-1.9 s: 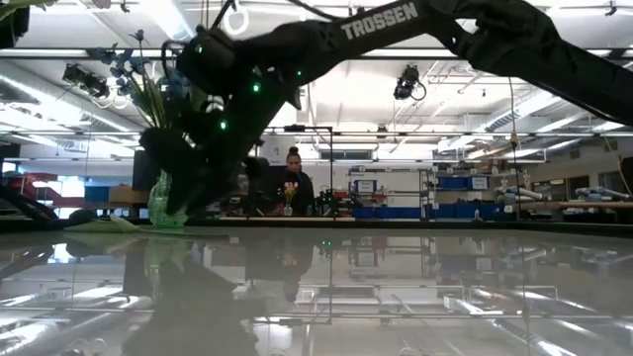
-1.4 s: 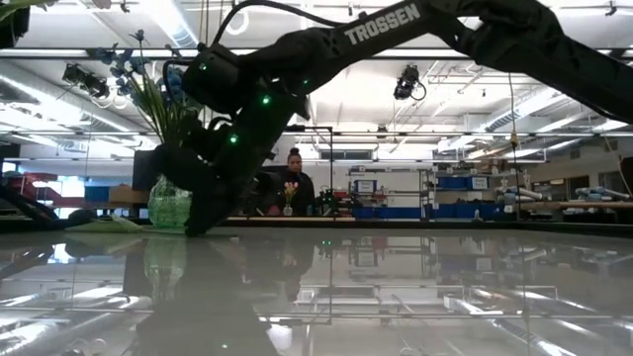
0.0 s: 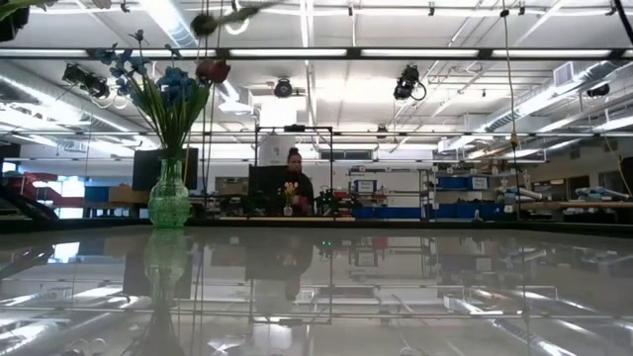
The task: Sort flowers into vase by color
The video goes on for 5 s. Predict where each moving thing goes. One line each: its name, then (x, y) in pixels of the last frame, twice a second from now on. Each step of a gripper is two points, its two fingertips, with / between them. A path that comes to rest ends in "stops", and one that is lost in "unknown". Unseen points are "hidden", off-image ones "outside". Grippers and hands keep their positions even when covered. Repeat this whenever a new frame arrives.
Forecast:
white flower bunch: (25, 6) (25, 6) (25, 6) (25, 6) (25, 6) (25, 6) hidden (4, 3) (7, 5) (35, 11) (38, 11)

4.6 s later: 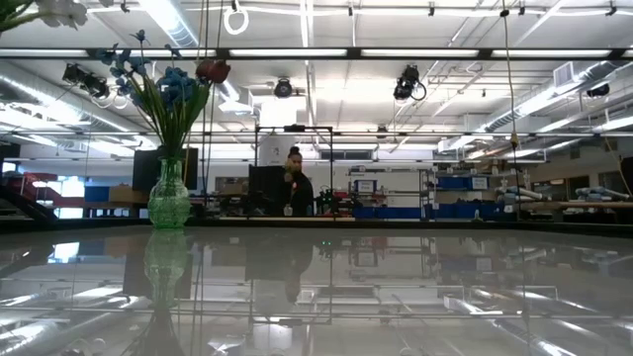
robot's right gripper: outside outside outside outside outside outside outside outside outside outside outside/(206, 6)

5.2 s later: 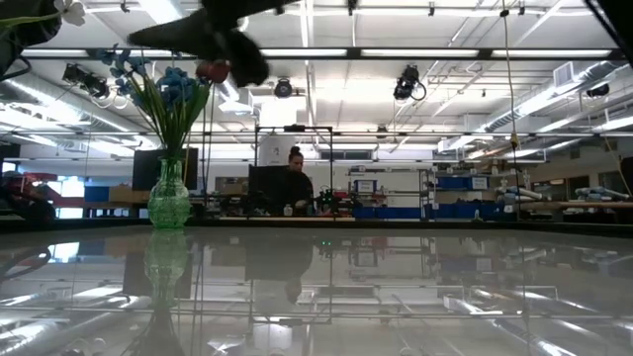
dark tulip with green leaves: hidden hidden hidden (22, 236) (47, 236) stops
white flower bunch: (40, 16) (40, 16) (40, 18) (22, 49) (25, 49) (30, 51) stops
robot's right gripper: outside/(137, 37) outside/(39, 110) outside/(42, 146) (22, 98)/(66, 123) (48, 80)/(84, 99) (93, 131)/(126, 146) (116, 113)/(142, 126) (180, 101)/(198, 113) (241, 112)/(253, 122) (305, 40)/(313, 52) outside

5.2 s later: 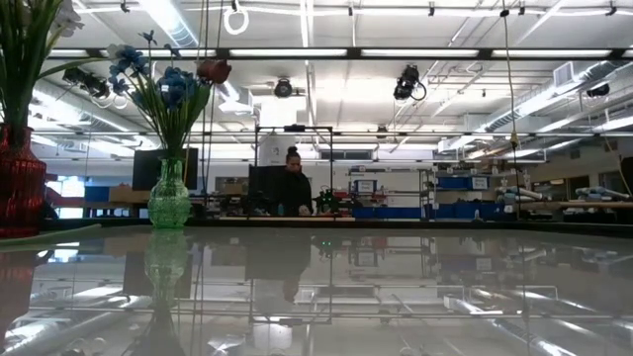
red glass vase: (19, 184) (19, 184) (19, 184) (19, 184) (19, 184) (13, 186) (6, 188) (6, 188) (10, 186) (15, 179) (10, 168)
white flower bunch: (32, 51) (32, 51) (32, 51) (38, 50) (46, 49) (47, 49) (46, 47) (42, 47) (40, 46) (38, 41) (39, 33)
robot's left gripper: outside outside outside (57, 171)/(11, 161) (86, 175)/(45, 167) (40, 179)/outside (16, 180)/outside (6, 187)/outside (6, 185)/outside (41, 167)/outside outside

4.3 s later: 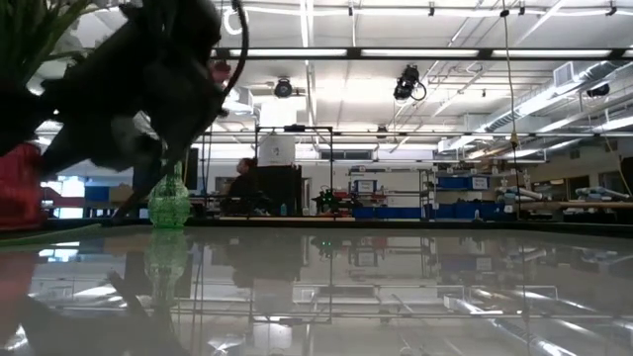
dark tulip with green leaves: (47, 236) (53, 238) (59, 240) (64, 242) (64, 242) (64, 242) (64, 242) (64, 242) (64, 242) (64, 242) (74, 244)
red glass vase: (17, 183) (12, 172) (7, 161) (2, 150) stops
white flower bunch: (38, 44) (38, 36) (39, 28) (40, 20) (56, 10) stops
robot's left gripper: (31, 175)/outside outside outside outside (170, 74)/(78, 21) outside outside outside outside outside outside
robot's right gripper: outside outside outside outside outside outside outside (286, 7)/(288, 38) (173, 98)/(189, 121) (70, 175)/(103, 188) (160, 246)/(168, 247)

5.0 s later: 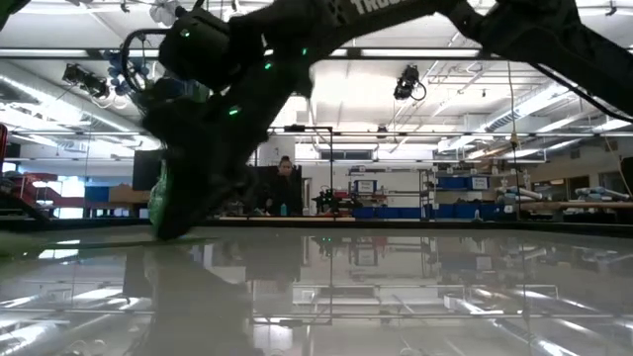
dark tulip with green leaves: (74, 244) (84, 243) (93, 241) (111, 238) (151, 224) (285, 111) (331, 32) hidden hidden hidden hidden
robot's right gripper: (160, 246)/(168, 247) (262, 158)/(262, 164) (159, 220)/(159, 219) (167, 263)/(167, 257) (238, 231)/(238, 231) (369, 71)/(369, 71) (359, 30)/(359, 30) outside outside outside outside

